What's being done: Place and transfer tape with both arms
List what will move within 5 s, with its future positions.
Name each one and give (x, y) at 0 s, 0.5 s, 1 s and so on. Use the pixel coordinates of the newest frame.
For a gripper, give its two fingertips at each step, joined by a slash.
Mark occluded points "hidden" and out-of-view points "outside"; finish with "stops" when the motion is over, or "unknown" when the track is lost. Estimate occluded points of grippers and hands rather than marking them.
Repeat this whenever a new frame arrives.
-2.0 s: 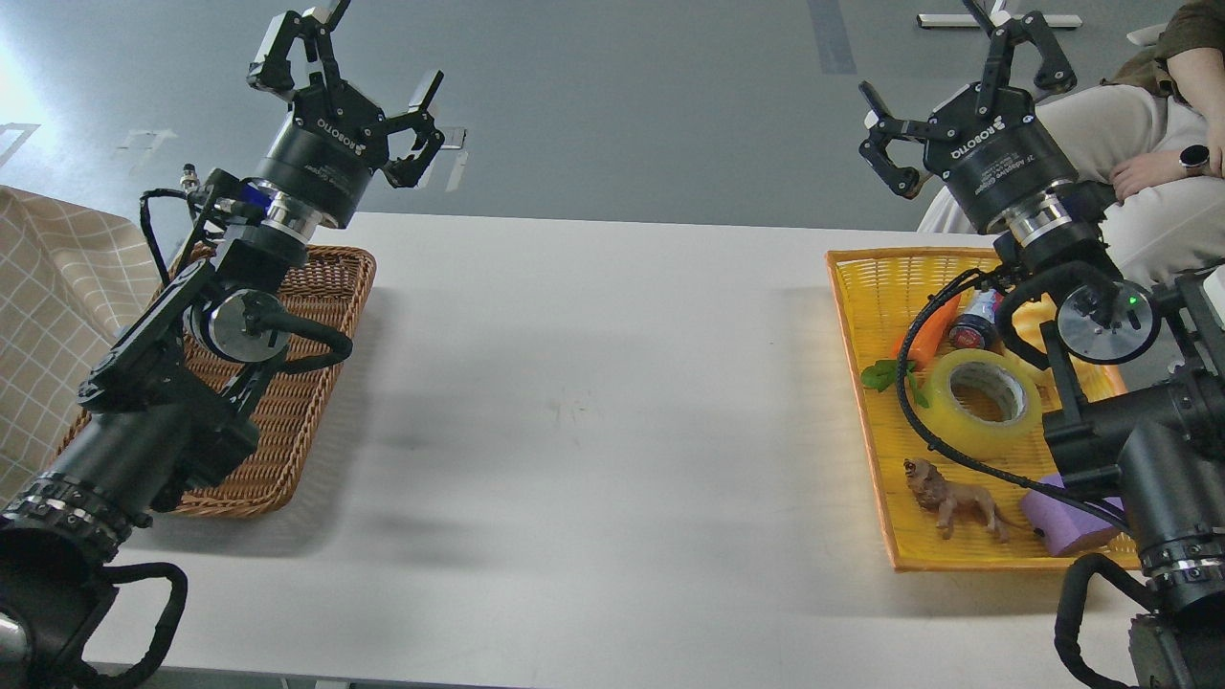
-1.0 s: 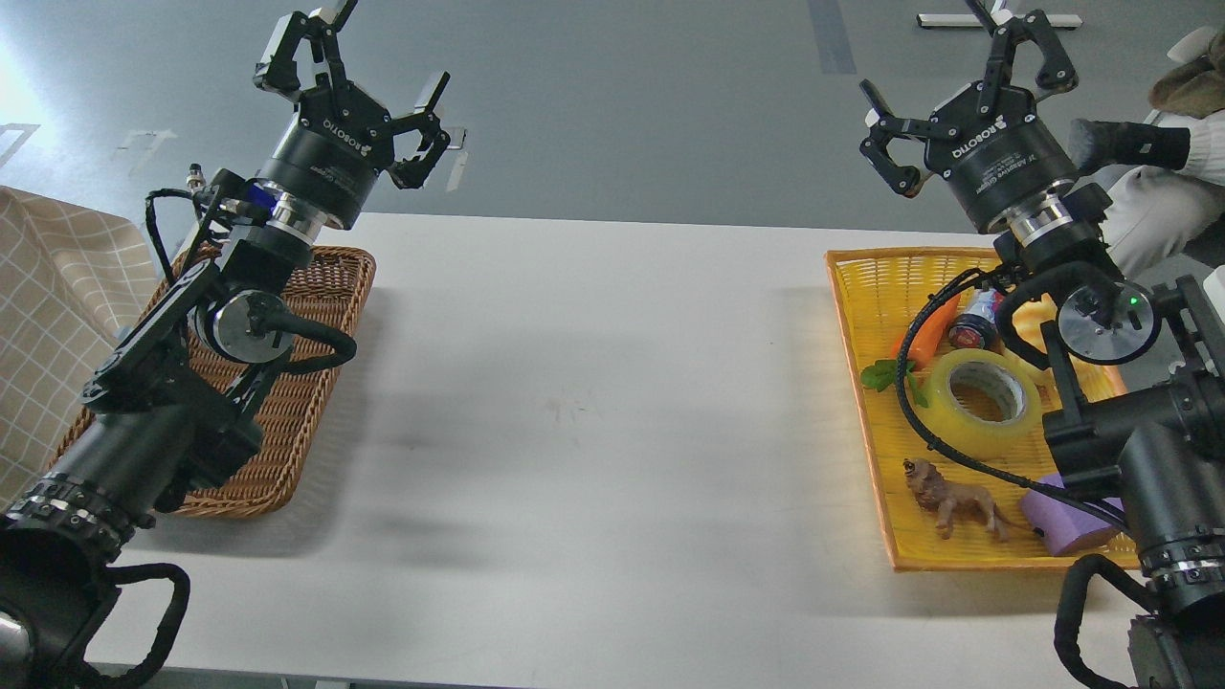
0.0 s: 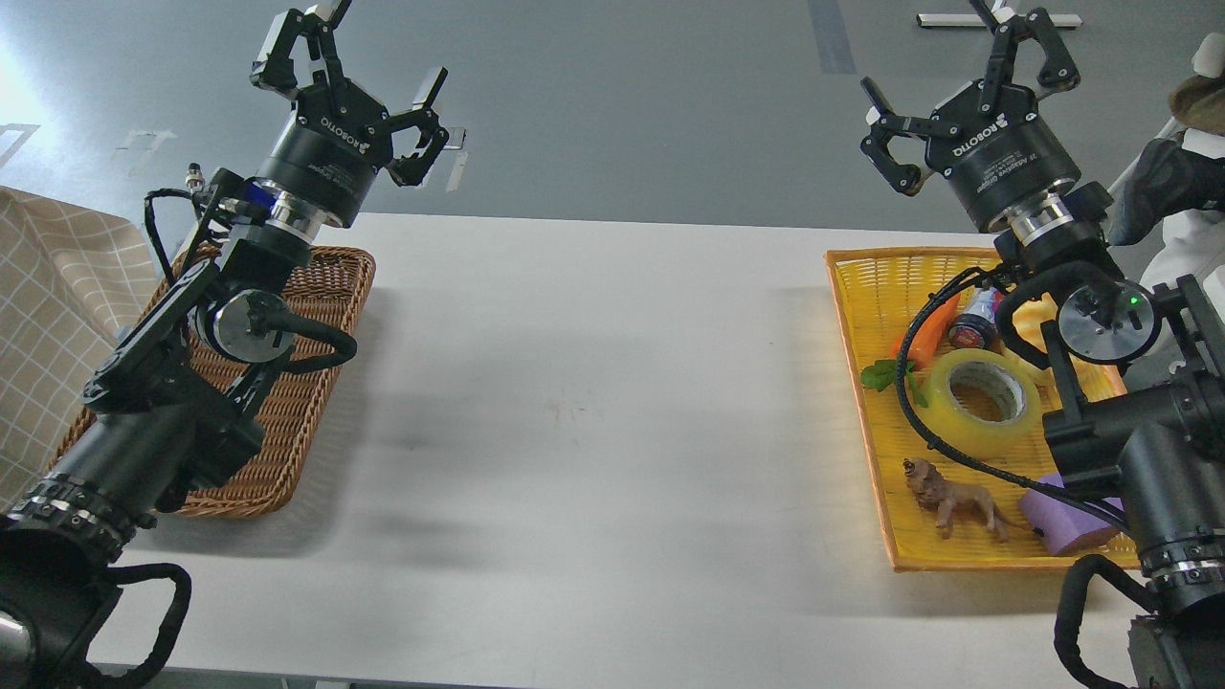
robot's right gripper: outside/(872, 76) outside/(873, 75) outside/(872, 76) (973, 0)/(878, 81) (959, 21)/(880, 110) (929, 85)/(897, 176) (957, 74)/(961, 155) (957, 160)/(1015, 198) (980, 248)/(1055, 261) (1006, 322)/(1086, 321) (1029, 373)/(1098, 375)

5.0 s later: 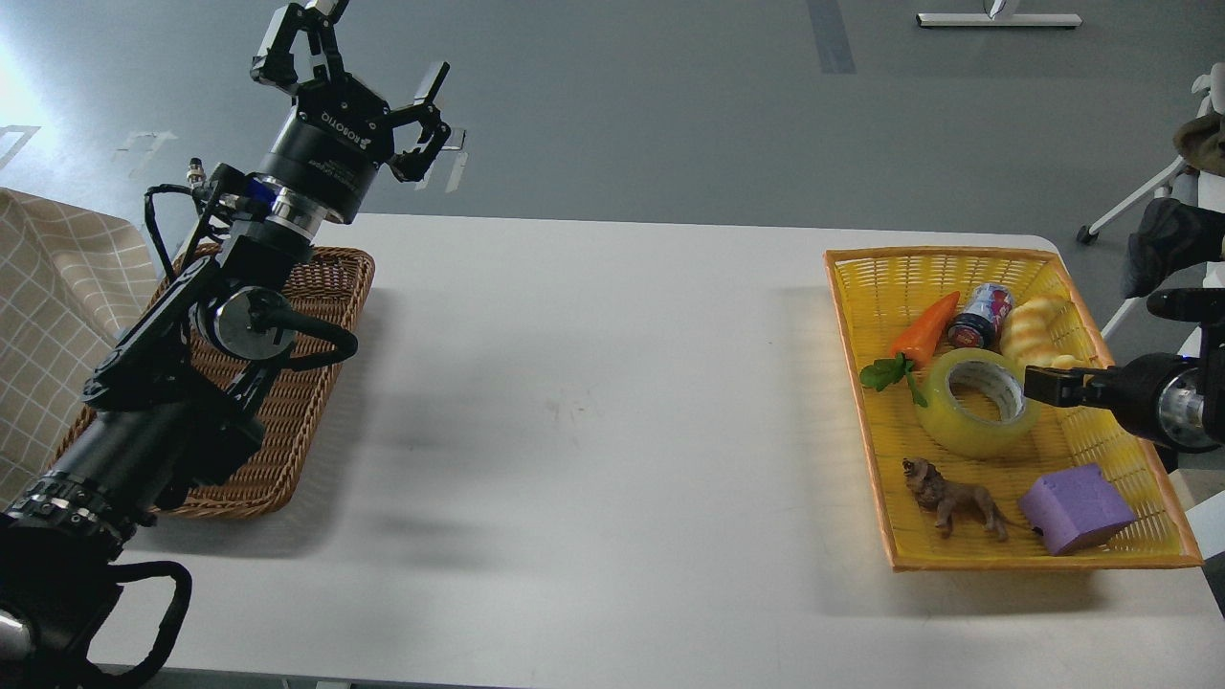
yellow tape roll: (980, 402) (980, 402) (980, 402) (976, 406) (980, 360) (933, 220) (787, 217) (675, 278) (634, 335) (630, 382) (640, 392)
robot's right gripper: (1028, 372)/(1098, 374) (1009, 381)/(1064, 383) (993, 394)/(1039, 398) (1014, 399)/(1014, 399) (1021, 347)/(1021, 347) (982, 210)/(982, 210) (825, 196)/(825, 196) (699, 260)/(699, 260) (662, 325)/(662, 325) (659, 367)/(659, 367) (669, 377)/(671, 377)

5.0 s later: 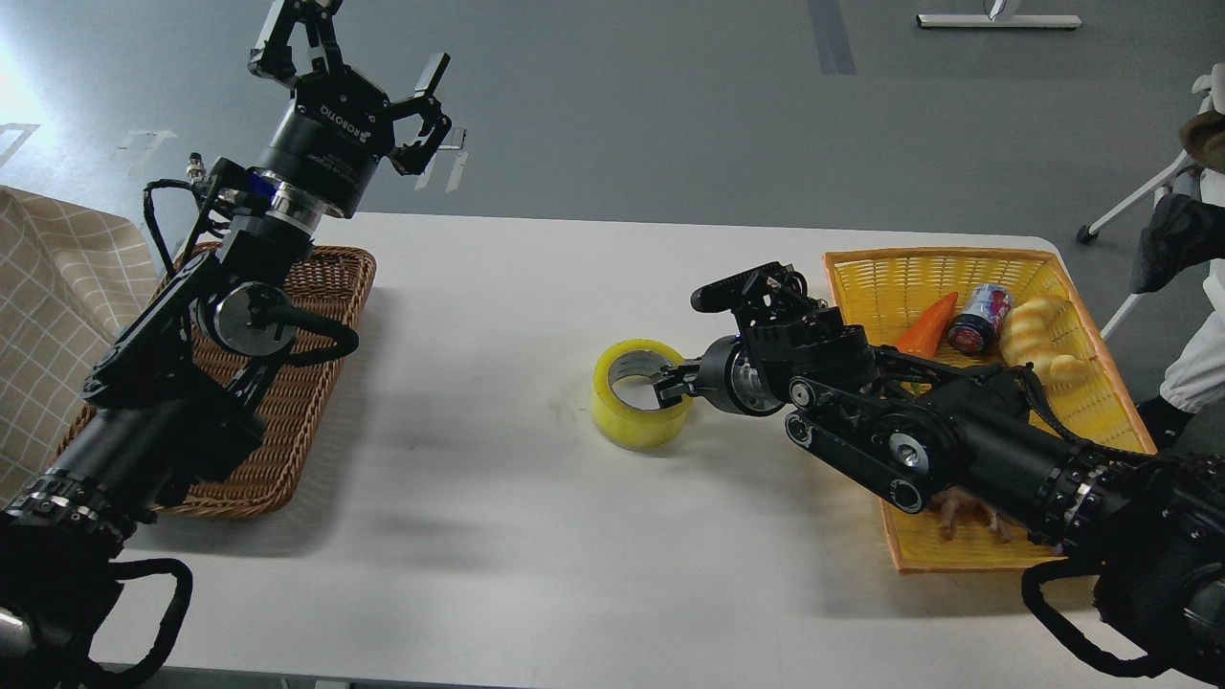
robot's left gripper: outside/(434, 52) outside/(435, 50) outside/(434, 50) outside/(438, 57) outside/(435, 59) outside/(436, 59) outside/(436, 61) outside/(440, 61) outside/(513, 84) (585, 67)/(583, 135) (649, 194)/(598, 198)
robot's right gripper: (670, 378)/(674, 376) (657, 387)/(700, 372) (645, 373)/(710, 349) (722, 270)/(792, 250) (840, 116)/(895, 152) outside/(951, 90) outside/(977, 39) outside/(932, 39) outside/(932, 42) outside/(933, 50) outside/(930, 60)

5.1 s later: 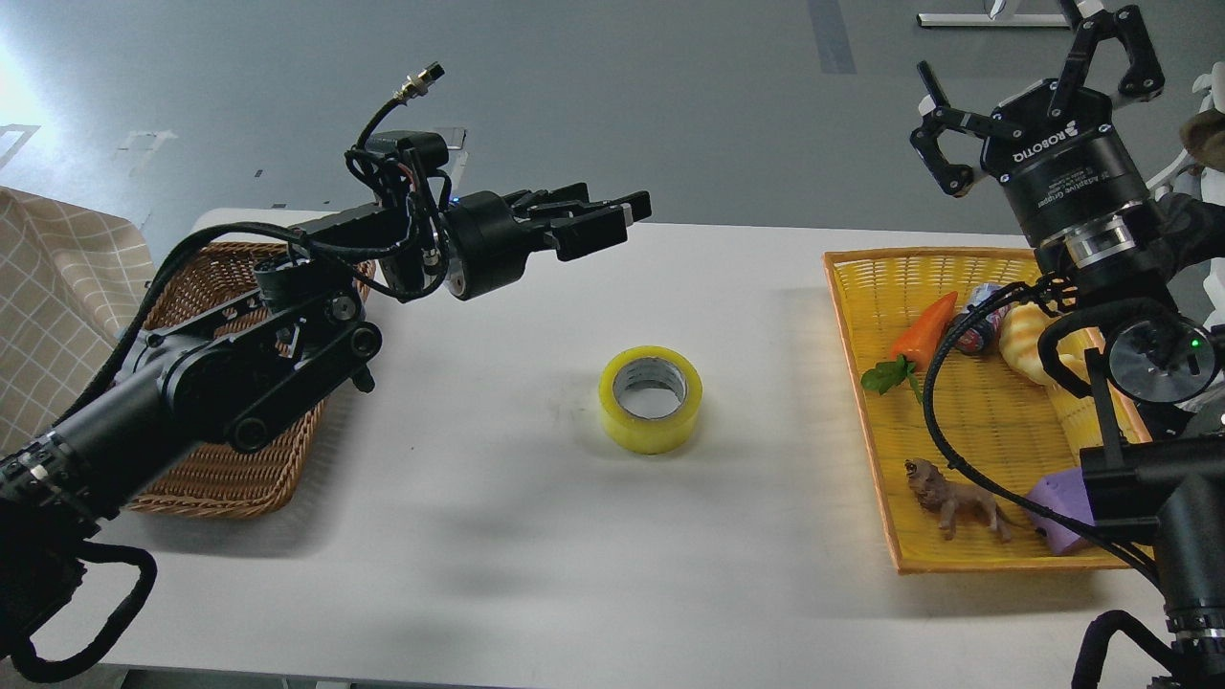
yellow tape roll: (651, 398) (651, 398) (651, 398) (651, 398) (651, 398) (651, 398) (651, 398) (653, 394) (662, 379) (571, 274) (381, 233)
robot's left gripper: (647, 198)/(592, 193) (639, 248)/(575, 222) (643, 310)/(582, 274) (661, 346)/(601, 311) (664, 367)/(608, 334) (654, 371)/(600, 340) (643, 372)/(610, 353) (634, 369)/(634, 369) (638, 344)/(638, 344) (543, 234)/(543, 234) (341, 189)/(341, 189)

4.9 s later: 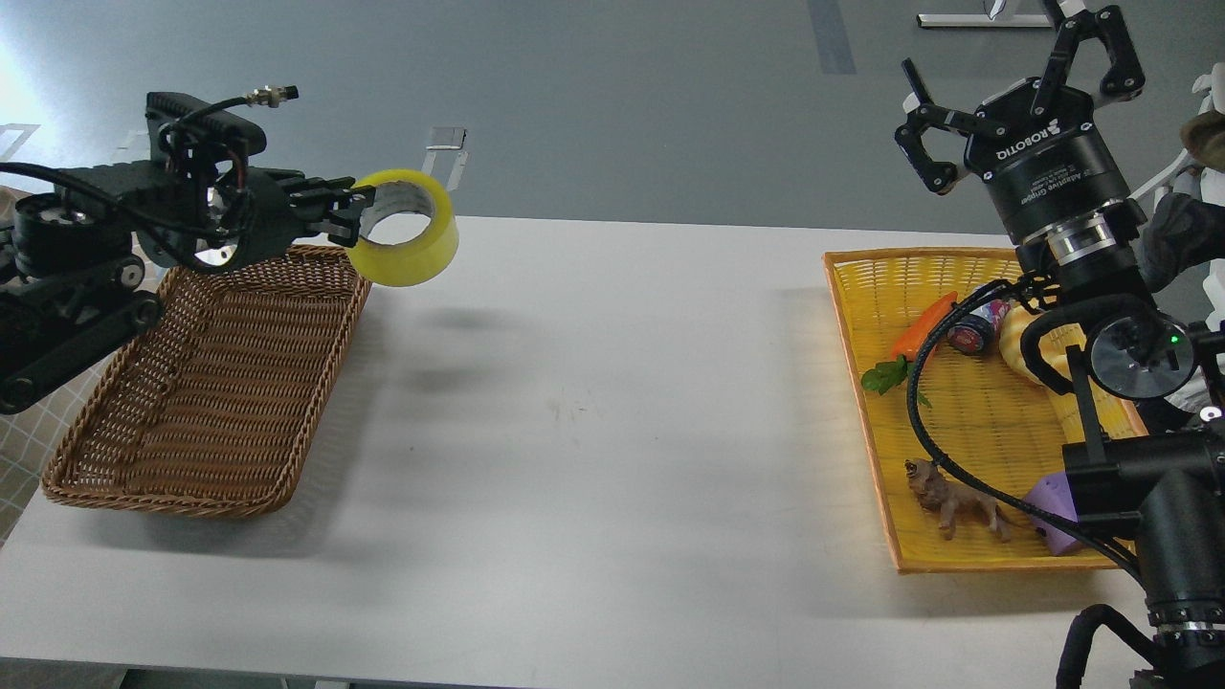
yellow tape roll: (402, 228) (282, 260) (255, 317) (226, 359) (232, 371) stops
robot's left gripper: (376, 191)/(376, 191) (241, 226)/(241, 226) (213, 284)/(213, 284) (184, 329)/(184, 329) (190, 343)/(190, 343) (207, 346)/(164, 338) (222, 306)/(153, 301) (233, 37)/(188, 65) outside outside/(514, 29) (484, 9)/(550, 96)
robot's right gripper: outside/(915, 58) (1011, 1)/(896, 73) (1007, 16)/(895, 87) (1003, 21)/(891, 91) (1001, 27)/(890, 96) (1001, 31)/(890, 99) (1000, 36)/(890, 104) (1003, 34)/(892, 102) (1015, 19)/(902, 90) outside/(920, 65) outside/(875, 81)

